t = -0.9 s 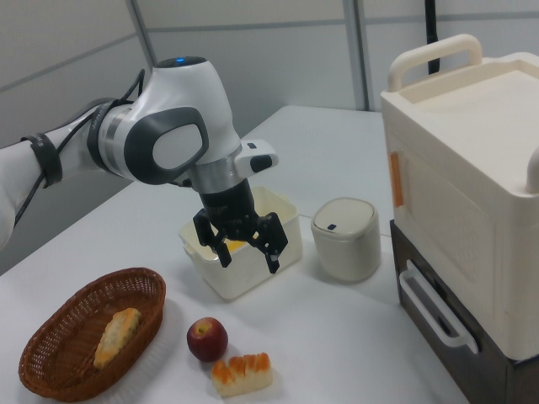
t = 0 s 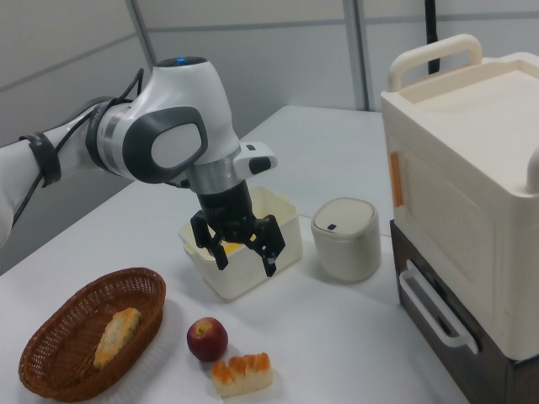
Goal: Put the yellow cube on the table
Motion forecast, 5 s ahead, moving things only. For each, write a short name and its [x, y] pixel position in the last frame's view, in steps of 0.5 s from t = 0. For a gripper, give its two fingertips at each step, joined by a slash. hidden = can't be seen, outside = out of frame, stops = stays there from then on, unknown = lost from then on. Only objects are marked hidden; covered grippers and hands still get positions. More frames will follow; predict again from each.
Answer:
gripper: [271, 273]/[227, 267] [264, 281]/[219, 274] [263, 282]/[218, 275] [263, 283]/[218, 276] [286, 291]/[238, 280] [346, 364]/[290, 341] outside outside outside outside [351, 392]/[321, 381]

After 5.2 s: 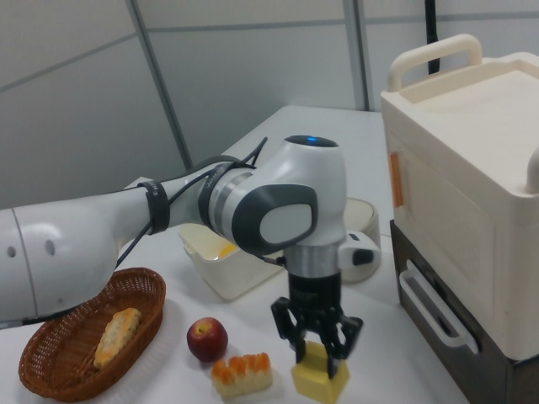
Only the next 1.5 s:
yellow cube: [320, 373] [306, 349] stops
gripper: [333, 376]/[305, 366] [316, 349]/[289, 340] [320, 335]/[279, 323] [294, 270]/[251, 261]

